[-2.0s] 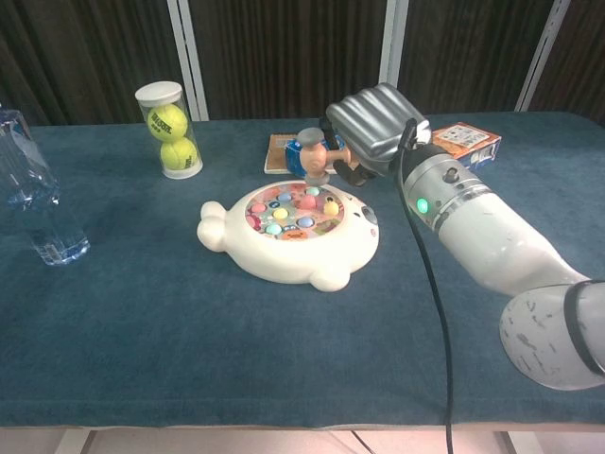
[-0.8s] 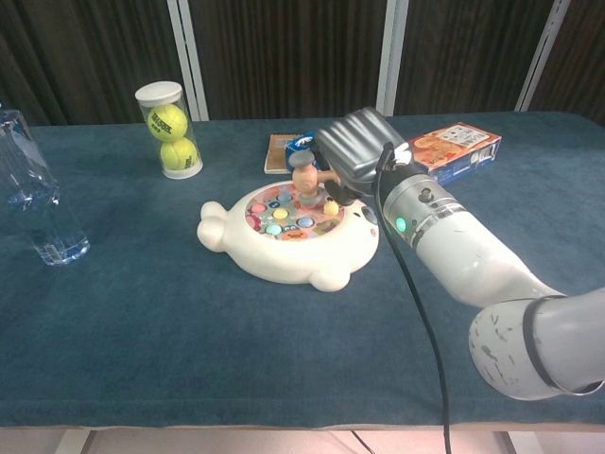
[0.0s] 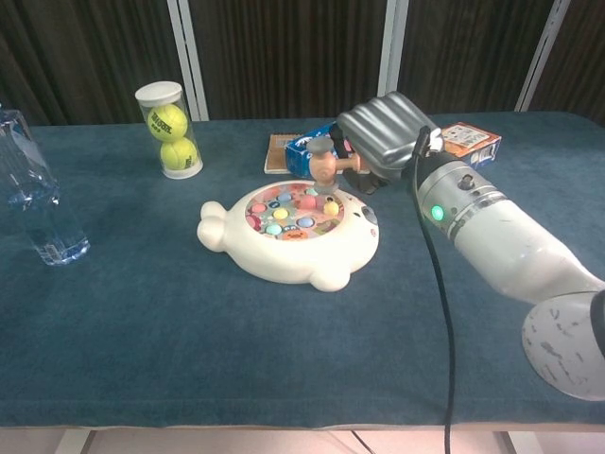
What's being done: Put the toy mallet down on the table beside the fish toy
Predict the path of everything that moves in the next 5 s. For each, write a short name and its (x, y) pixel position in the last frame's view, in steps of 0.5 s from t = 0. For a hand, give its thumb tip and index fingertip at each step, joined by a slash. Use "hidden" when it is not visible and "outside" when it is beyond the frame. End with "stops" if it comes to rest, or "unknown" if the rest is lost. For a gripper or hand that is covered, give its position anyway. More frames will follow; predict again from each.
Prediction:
peach toy mallet with grey ends: (341, 165) (345, 177) (365, 154) (461, 163) (496, 210) (497, 223) (501, 227) (504, 227) (510, 229) (521, 239) (519, 251)
five-fingered robot hand: (345, 172)/(343, 157) (350, 184)/(347, 169) (368, 162)/(365, 146) (461, 172)/(459, 155) (497, 219)/(495, 203) (498, 233)/(496, 217) (501, 237)/(500, 221) (504, 238)/(504, 222) (509, 241)/(507, 222) (516, 257)/(504, 216) (520, 260)/(506, 209)

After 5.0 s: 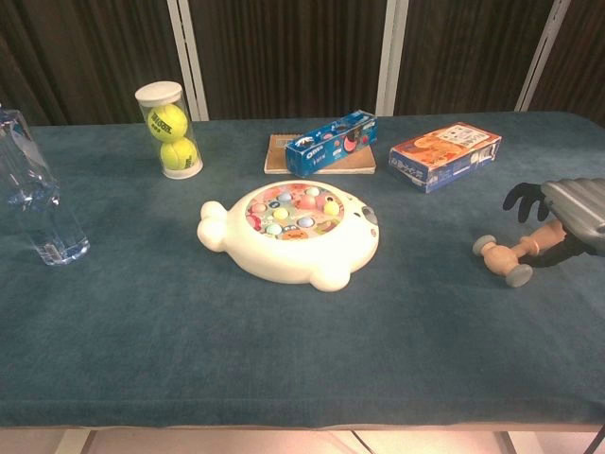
peach toy mallet with grey ends: (519, 252) (516, 251) (513, 250) (519, 247) (517, 238) (523, 235) (522, 238) (519, 224) (520, 218) stops
five-fingered robot hand: (520, 260)/(506, 208) (517, 257)/(502, 204) (515, 256)/(510, 221) (521, 255)/(530, 231) (514, 248)/(529, 224) (520, 246)/(534, 223) (521, 248)/(529, 223) (521, 238)/(520, 207) (523, 229)/(521, 191) (522, 225)/(523, 183) (532, 223)/(533, 170)

